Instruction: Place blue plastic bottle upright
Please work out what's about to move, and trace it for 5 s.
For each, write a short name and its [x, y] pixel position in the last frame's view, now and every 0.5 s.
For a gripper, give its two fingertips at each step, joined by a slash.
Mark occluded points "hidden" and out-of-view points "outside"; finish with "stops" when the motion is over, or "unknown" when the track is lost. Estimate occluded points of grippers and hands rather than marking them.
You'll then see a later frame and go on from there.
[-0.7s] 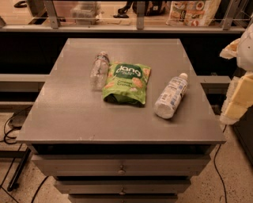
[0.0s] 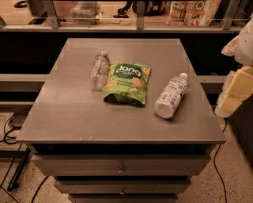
plastic bottle with blue and white label: [171, 96] [171, 96] [171, 96] [171, 96] [171, 96] [171, 96] [171, 97] [170, 97] [170, 98] [175, 84] [179, 69]
robot gripper: [220, 113]/[223, 52] [200, 92]/[219, 57] [189, 85]/[215, 65] [179, 82]/[214, 71] [165, 78]/[207, 76] [155, 78]/[196, 84] [151, 82]/[185, 89] [152, 83]/[179, 86] [154, 84]/[173, 84] [159, 70]/[177, 68] [164, 55]/[179, 52]

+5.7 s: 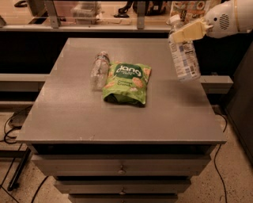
plastic bottle with blue and white label: [184, 51] [184, 51] [184, 49] [179, 46] [178, 46] [173, 49] [172, 54] [172, 61] [172, 66] [173, 70] [174, 73]
robot gripper: [171, 39]/[181, 33] [171, 39]/[180, 31] [172, 41]/[178, 27] [168, 42]/[174, 21] [167, 44]/[174, 21] [165, 46]/[174, 23] [165, 52]/[175, 29] [166, 59]/[177, 37] [166, 65]/[179, 42] [168, 69]/[181, 46] [169, 79]/[183, 49]

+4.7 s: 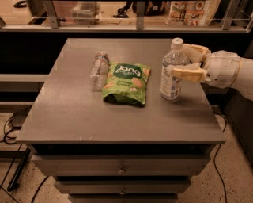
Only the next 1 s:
robot gripper: [168, 70]/[181, 48] [170, 83]/[184, 49] [172, 96]/[187, 50]

